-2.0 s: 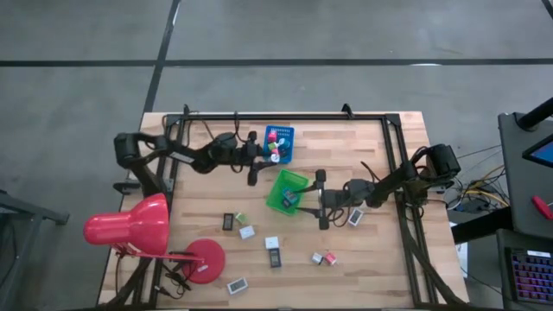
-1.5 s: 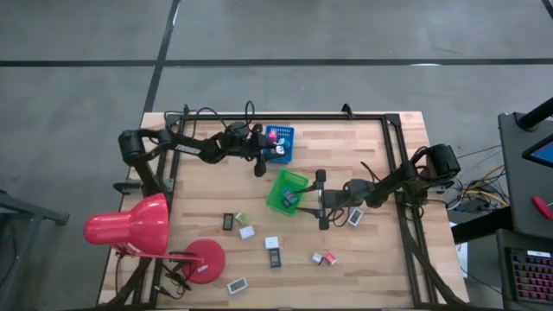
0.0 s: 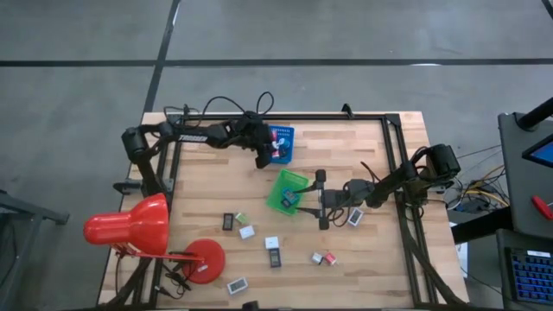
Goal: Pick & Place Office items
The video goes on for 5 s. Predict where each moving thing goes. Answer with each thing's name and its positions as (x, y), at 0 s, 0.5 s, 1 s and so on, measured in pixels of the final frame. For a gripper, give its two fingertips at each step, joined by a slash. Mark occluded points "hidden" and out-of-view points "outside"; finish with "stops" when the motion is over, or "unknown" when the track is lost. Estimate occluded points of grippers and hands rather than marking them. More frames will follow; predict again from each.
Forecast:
robot's left gripper: (274, 144)/(276, 149) (274, 139)/(275, 145) (273, 143)/(274, 149) (274, 147)/(275, 152) (274, 149)/(275, 155) (275, 149)/(276, 158) (281, 144)/(281, 153) (278, 145)/(278, 155) (255, 152)/(254, 163) (234, 170)/(232, 181) (231, 177)/(229, 188)

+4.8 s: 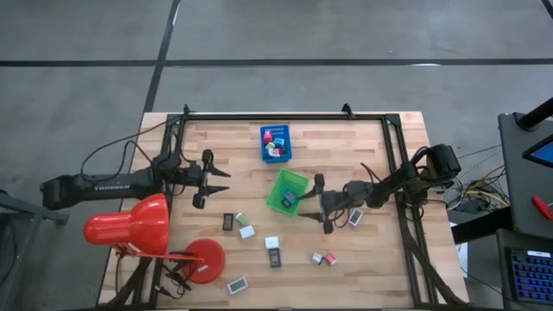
robot's right gripper: (297, 214)/(295, 200) (299, 218)/(297, 205) (299, 218)/(296, 205) (288, 233)/(284, 219) (279, 241)/(275, 228) (273, 250)/(269, 237) (274, 251)/(270, 239) (274, 250)/(270, 237) (276, 249)/(272, 237) (274, 248)/(271, 238) (271, 240)/(268, 231)

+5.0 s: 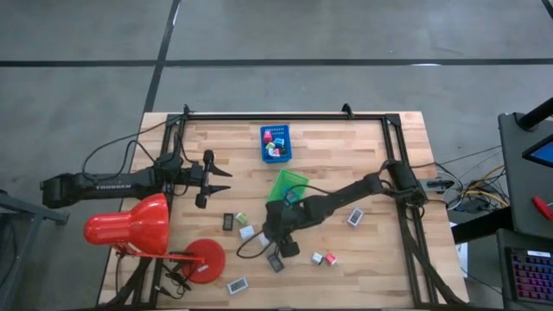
white sharpener: (266, 239) (266, 239) (266, 239) hidden hidden hidden hidden (244, 247) (251, 216) (266, 178) (269, 152)
robot's left gripper: (232, 176)/(231, 187) (232, 176)/(231, 187) (232, 177)/(231, 187) (233, 177)/(231, 187) (233, 176)/(231, 187) (233, 176)/(232, 187) (233, 177)/(231, 187) (233, 177)/(231, 188) (233, 177)/(231, 188) (233, 172)/(232, 183) (233, 161)/(234, 171)
robot's right gripper: (271, 240)/(268, 231) (271, 238)/(268, 228) (271, 243)/(266, 229) (270, 247)/(265, 234) (267, 244)/(265, 238) (265, 246)/(263, 241) (245, 254)/(242, 248) (242, 254)/(237, 249) (251, 219)/(247, 213) (265, 181)/(263, 175) (264, 153)/(265, 148)

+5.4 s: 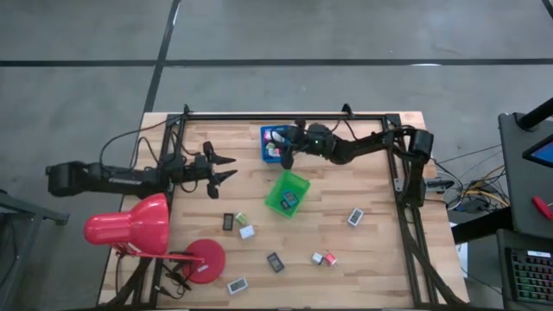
robot's right gripper: (270, 140)/(272, 135) (273, 138)/(275, 134) (277, 136)/(279, 132) (279, 139)/(281, 135) (277, 141)/(278, 137) (276, 145)/(277, 141) (275, 147)/(277, 141) (273, 146)/(276, 137) (265, 150)/(266, 139) (255, 186)/(252, 174) (271, 214)/(266, 200)

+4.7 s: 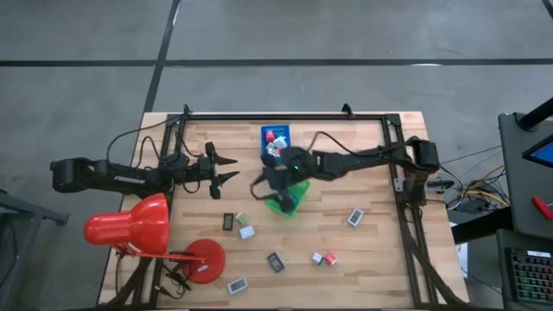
robot's left gripper: (238, 162)/(240, 172) (238, 162)/(240, 173) (238, 163)/(240, 173) (239, 164)/(240, 174) (243, 186)/(240, 197) (248, 211)/(242, 221) (263, 225)/(254, 237) (270, 244)/(256, 256) (278, 252)/(264, 262) (282, 256)/(268, 266) (282, 258)/(268, 267)
robot's right gripper: (257, 200)/(252, 187) (279, 215)/(276, 202) (286, 214)/(286, 200) (287, 214)/(286, 200) (294, 211)/(294, 198) (296, 206)/(297, 193) (300, 200)/(302, 188) (313, 194)/(316, 182) stops

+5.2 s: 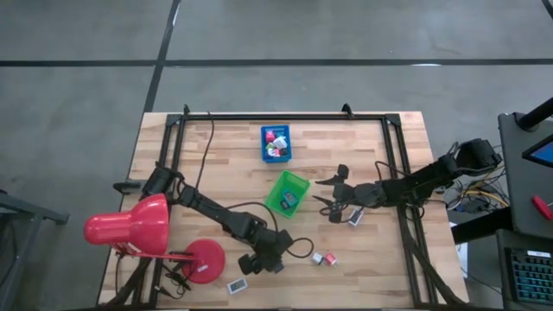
black eraser: (276, 263) (276, 262) (276, 261) (276, 261) (277, 258) (281, 251) (280, 229) (282, 209) (283, 188) (288, 185) (287, 189)
robot's left gripper: (280, 258)/(269, 265) (279, 259)/(273, 263) (279, 257)/(273, 262) (279, 256)/(272, 261) (280, 252)/(274, 257) (284, 250)/(278, 256) (281, 223)/(277, 231) (282, 197)/(281, 205) (282, 182)/(282, 191) (287, 181)/(287, 189) (286, 187)/(286, 194)

